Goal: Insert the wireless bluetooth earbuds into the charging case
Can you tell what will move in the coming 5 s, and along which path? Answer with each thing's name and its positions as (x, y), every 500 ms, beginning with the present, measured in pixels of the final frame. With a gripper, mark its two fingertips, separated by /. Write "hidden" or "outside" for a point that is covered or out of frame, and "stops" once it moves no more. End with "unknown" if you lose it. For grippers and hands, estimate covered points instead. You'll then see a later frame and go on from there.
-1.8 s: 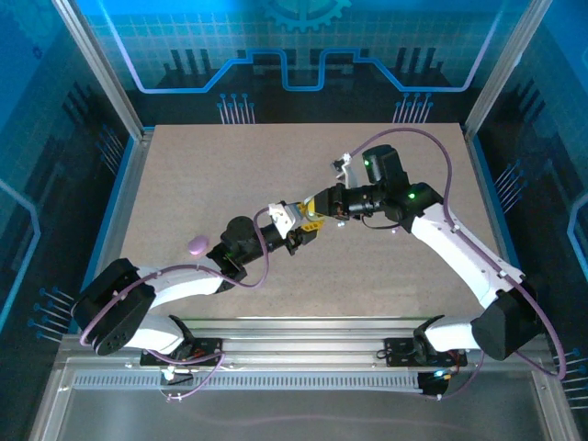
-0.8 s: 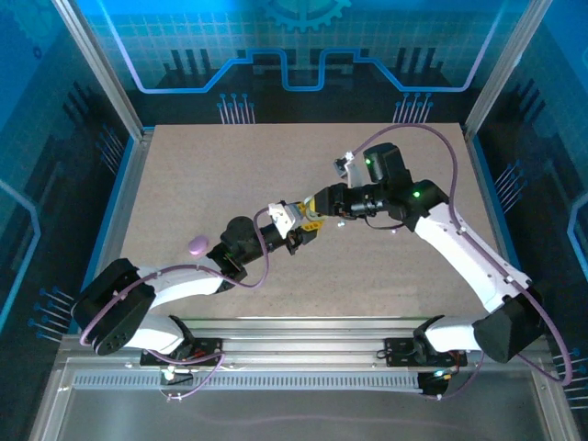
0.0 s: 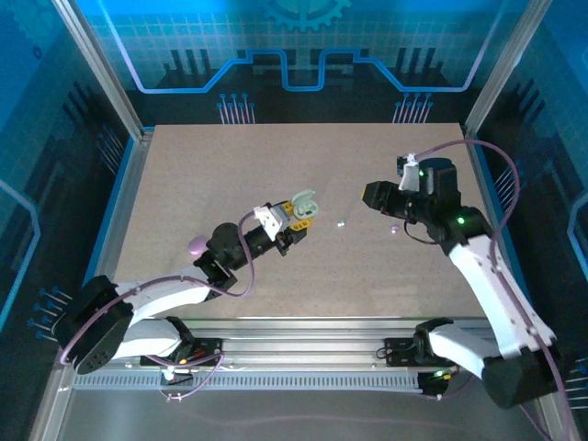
mint green charging case: (305, 205) (297, 203) (294, 204) (294, 204) (294, 204) (292, 203) (288, 202) stops
mint green earbud: (302, 210) (293, 209) (290, 209) (290, 209) (290, 209) (289, 209) (286, 207) stops
mint green earbud: (341, 223) (341, 223) (340, 223) (339, 223) (337, 223) (337, 224) (349, 234) (353, 243) (346, 248) stops
robot's left gripper: (302, 207)/(310, 217) (294, 204)/(303, 215) (292, 205)/(300, 216) (292, 205)/(300, 216) (291, 205)/(300, 216) (291, 205)/(300, 216) (285, 203)/(295, 213) stops
robot's right gripper: (363, 192)/(374, 196) (351, 224)/(358, 227) (344, 219)/(350, 221) (341, 219)/(346, 222) (335, 218)/(341, 221) (332, 221)/(338, 222) (352, 233)/(358, 232) (348, 242)/(355, 240) (341, 247)/(350, 245) stops

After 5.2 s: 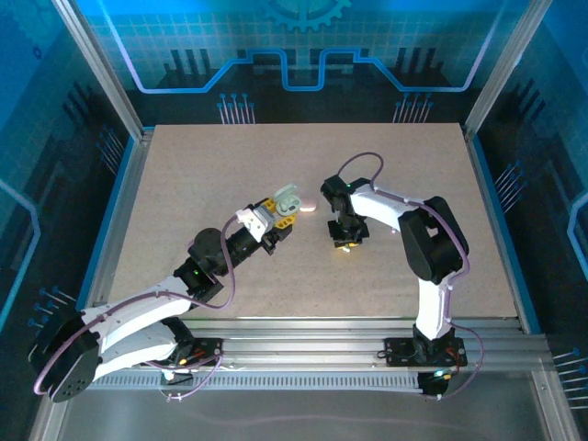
mint green charging case: (287, 201) (287, 201) (296, 206) (305, 209) (311, 209) stops
mint green earbud: (284, 207) (284, 207) (293, 211) (301, 214) (307, 214) (308, 215) stops
mint green earbud: (346, 250) (347, 249) hidden hidden (319, 210) stops
robot's left gripper: (284, 202)/(294, 212) (284, 202)/(294, 212) (291, 208)/(300, 218) (303, 211)/(311, 221) (310, 212)/(316, 223) stops
robot's right gripper: (342, 246)/(350, 245) (343, 246)/(348, 245) (341, 224)/(344, 224) (333, 204)/(336, 204) (322, 208)/(325, 207) (320, 207)/(323, 206) (319, 209)/(322, 209) (318, 211)/(323, 211) (320, 209)/(327, 209) (332, 192)/(340, 191) (319, 190)/(329, 193)

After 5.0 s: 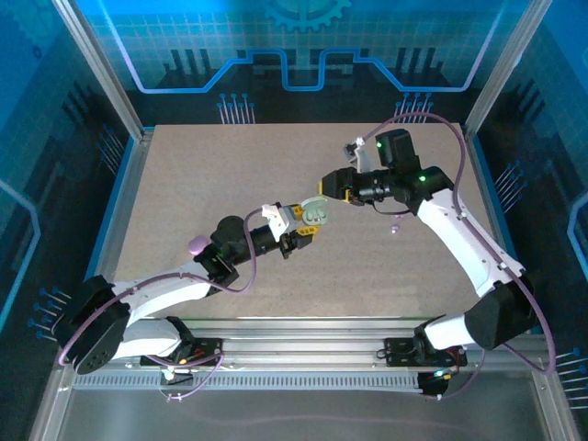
mint green charging case: (314, 212) (314, 212) (314, 212) (313, 209) (314, 207) (335, 200) (339, 218) (330, 214) (330, 207) stops
robot's left gripper: (312, 213)/(318, 224) (313, 211)/(319, 223) (313, 209)/(319, 221) (313, 207)/(319, 219) (309, 204)/(321, 224) (289, 193)/(309, 215) (258, 188)/(284, 197) (256, 197)/(281, 204) (254, 197)/(280, 205) (241, 194)/(267, 197) (194, 221)/(218, 207)
robot's right gripper: (319, 190)/(329, 194) (318, 203)/(327, 206) (318, 212)/(323, 216) (319, 211)/(321, 213) (321, 207)/(322, 210) (341, 200)/(344, 204) (342, 216)/(347, 220) (330, 210)/(335, 214) (331, 206)/(338, 211) (338, 208)/(351, 214) (338, 189)/(353, 190)

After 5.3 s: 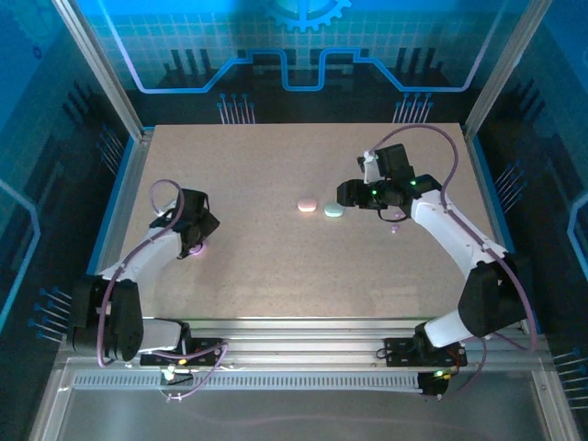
purple charging case: (198, 245) (198, 245) (198, 245) (199, 245) hidden hidden (302, 255) stops
robot's left gripper: (186, 243)/(207, 223) (188, 251)/(208, 233) (190, 250)/(207, 236) (194, 247)/(208, 237) (253, 225)/(270, 223) (295, 250)/(312, 252) (290, 252)/(314, 256) (240, 219)/(268, 214) (228, 217)/(255, 213) stops
robot's right gripper: (339, 197)/(355, 198) (339, 199)/(354, 201) (339, 201)/(354, 203) (339, 203)/(355, 205) (356, 210)/(372, 214) (373, 210)/(389, 215) (360, 217)/(375, 222) (314, 244)/(328, 236) (303, 266)/(312, 250) (301, 265)/(308, 250) (301, 263)/(304, 255)

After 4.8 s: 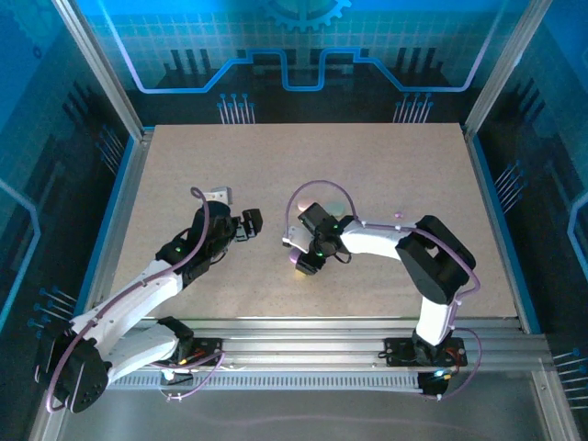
purple charging case: (299, 255) (303, 239) (312, 215) (315, 213) (318, 209) (320, 206) (316, 207) (311, 214) stops
robot's left gripper: (227, 217)/(254, 213) (242, 212)/(267, 210) (292, 206)/(306, 209) (308, 211)/(312, 212) (313, 206)/(316, 205) (314, 203)/(317, 202) (309, 203)/(316, 205) (307, 213)/(311, 232) stops
robot's right gripper: (301, 267)/(307, 254) (304, 244)/(308, 235) (313, 222)/(319, 213) (313, 224)/(319, 214) (322, 220)/(333, 203) (320, 216)/(329, 200) (320, 215)/(325, 203) (315, 225)/(316, 213) stops

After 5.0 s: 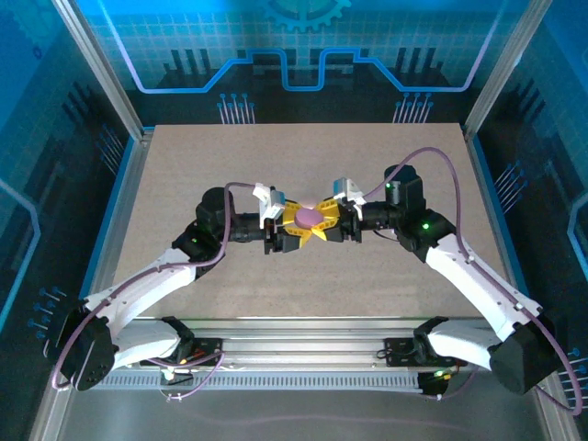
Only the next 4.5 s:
robot's right gripper: (314, 226)/(315, 215) (314, 230)/(315, 217) (315, 230)/(316, 216) (316, 214)/(318, 200) (313, 214)/(315, 205) (313, 213)/(313, 210) (315, 210)/(316, 207) (316, 210)/(317, 207) (316, 209)/(317, 206) (320, 206)/(326, 190)

